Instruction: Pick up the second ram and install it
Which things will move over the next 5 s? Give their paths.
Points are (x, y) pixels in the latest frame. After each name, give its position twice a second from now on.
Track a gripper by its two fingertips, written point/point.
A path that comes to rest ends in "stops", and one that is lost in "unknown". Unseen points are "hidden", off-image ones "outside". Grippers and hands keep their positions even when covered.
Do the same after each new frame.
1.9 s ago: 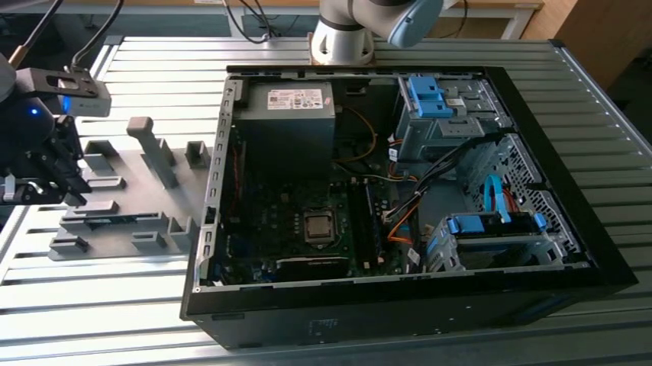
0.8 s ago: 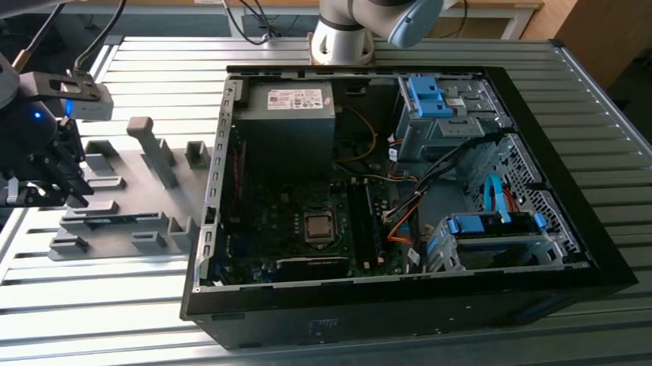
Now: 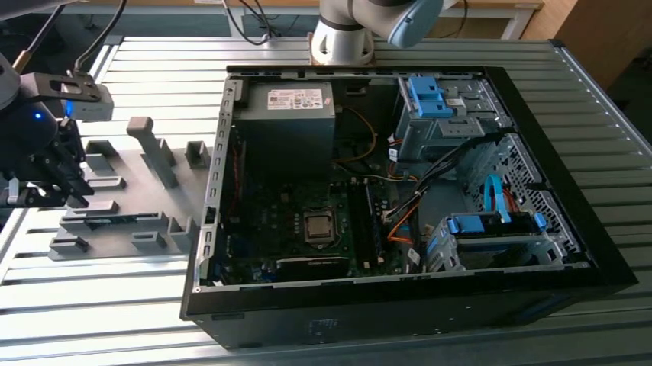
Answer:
gripper: (86, 194)/(82, 205) (87, 196)/(83, 206) (88, 196)/(83, 207) (88, 197)/(84, 208) (88, 197)/(84, 208) (89, 195)/(83, 210) (92, 194)/(84, 213) (93, 196)/(86, 215) stops

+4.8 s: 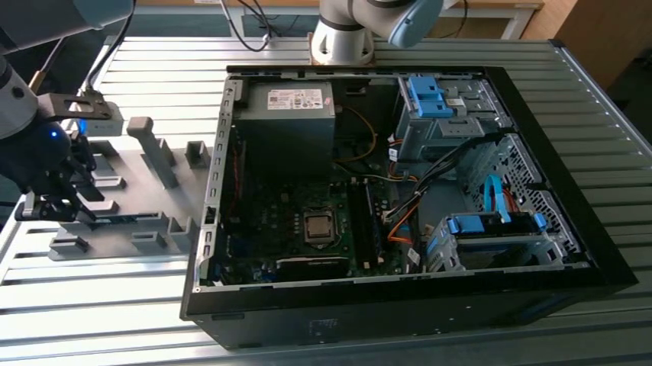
gripper: (96, 200)/(89, 219) (96, 200)/(89, 219) (96, 201)/(89, 219) (98, 202)/(91, 221) (99, 204)/(92, 222) (101, 205)/(94, 224) (102, 207)/(96, 226) (103, 208)/(97, 226) (103, 211)/(98, 225) stops

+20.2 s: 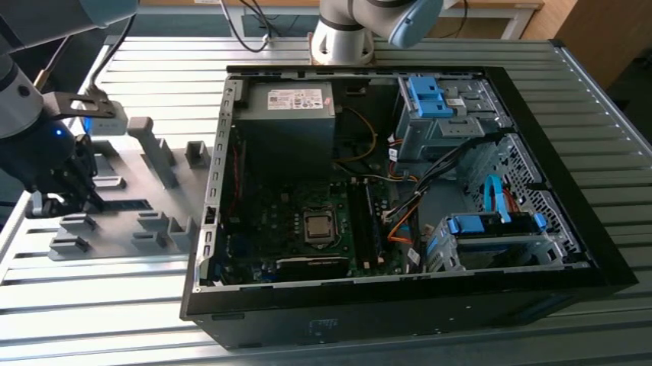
green RAM stick: (102, 206) (101, 206) (101, 204) (100, 203) (99, 203) (98, 202) (97, 200) (96, 199) stops
gripper: (97, 207)/(96, 210) (96, 206)/(95, 209) (95, 205)/(94, 208) (94, 204)/(93, 207) (93, 203)/(92, 206) (92, 202)/(91, 205) (91, 201)/(90, 204) (90, 200)/(89, 203) stops

